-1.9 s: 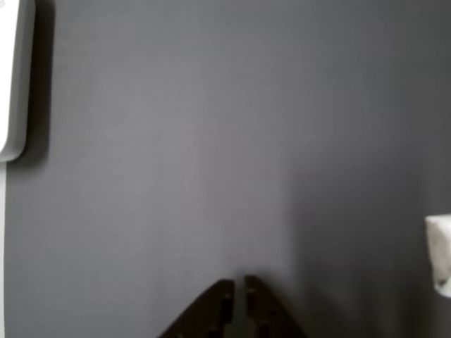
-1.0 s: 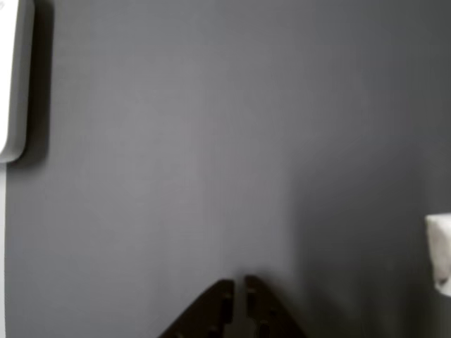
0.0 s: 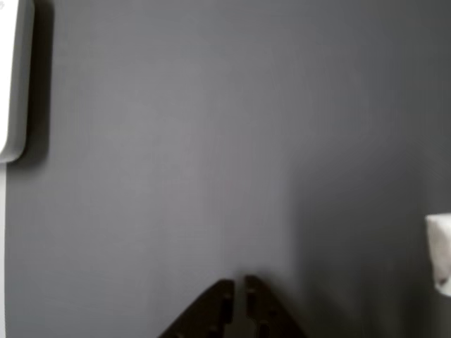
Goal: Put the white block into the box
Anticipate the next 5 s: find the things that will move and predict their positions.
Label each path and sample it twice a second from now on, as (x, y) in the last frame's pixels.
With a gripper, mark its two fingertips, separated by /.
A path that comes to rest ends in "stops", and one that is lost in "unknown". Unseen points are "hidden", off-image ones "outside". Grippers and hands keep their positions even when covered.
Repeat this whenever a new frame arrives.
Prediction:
white block: (445, 255) (437, 223) (384, 213) (331, 203) (278, 194) (257, 215) (236, 237) (230, 232) (218, 226) (200, 216) (183, 227)
black robot gripper: (228, 281)/(249, 277) (228, 281)/(249, 277) (228, 281)/(249, 277) (228, 281)/(249, 277) (228, 281)/(249, 277) (228, 282)/(249, 278) (228, 282)/(249, 279) (228, 282)/(249, 278) (228, 281)/(249, 277) (163, 277)/(249, 275) (108, 277)/(249, 275)

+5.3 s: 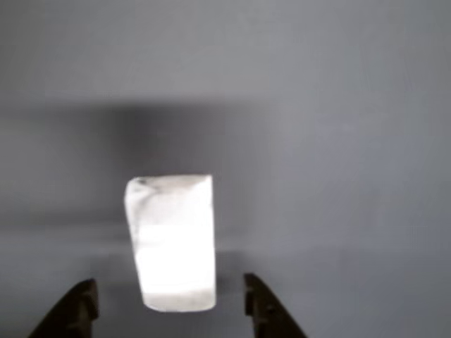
white block: (173, 242) (171, 243) (169, 244) (173, 254) (178, 266) (175, 272) (196, 270) (206, 268) stops
black robot gripper: (91, 280)/(249, 275) (86, 281)/(249, 275) (82, 282)/(249, 275) (82, 282)/(249, 275) (82, 282)/(249, 274) (100, 276)/(248, 272) (140, 273)/(253, 274) (156, 273)/(256, 276) (159, 273)/(257, 277) stops

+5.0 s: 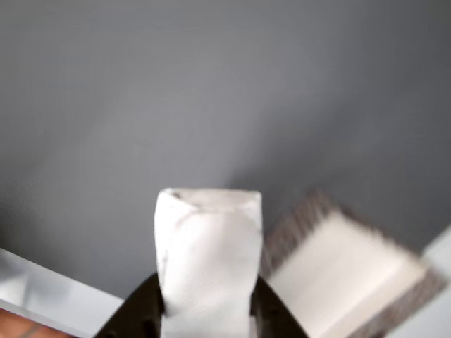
white block: (208, 267) (209, 268) (209, 268) (210, 268) (210, 268) (205, 269) (199, 259) (202, 233) (229, 217) (351, 241) hidden
black robot gripper: (159, 273)/(256, 277) (160, 273)/(256, 277) (160, 273)/(256, 277) (160, 273)/(256, 277) (160, 273)/(256, 277) (153, 273)/(254, 276) (130, 276)/(251, 275) (97, 281)/(250, 275) (97, 285)/(249, 276) (228, 281)/(249, 277) (228, 281)/(249, 277)

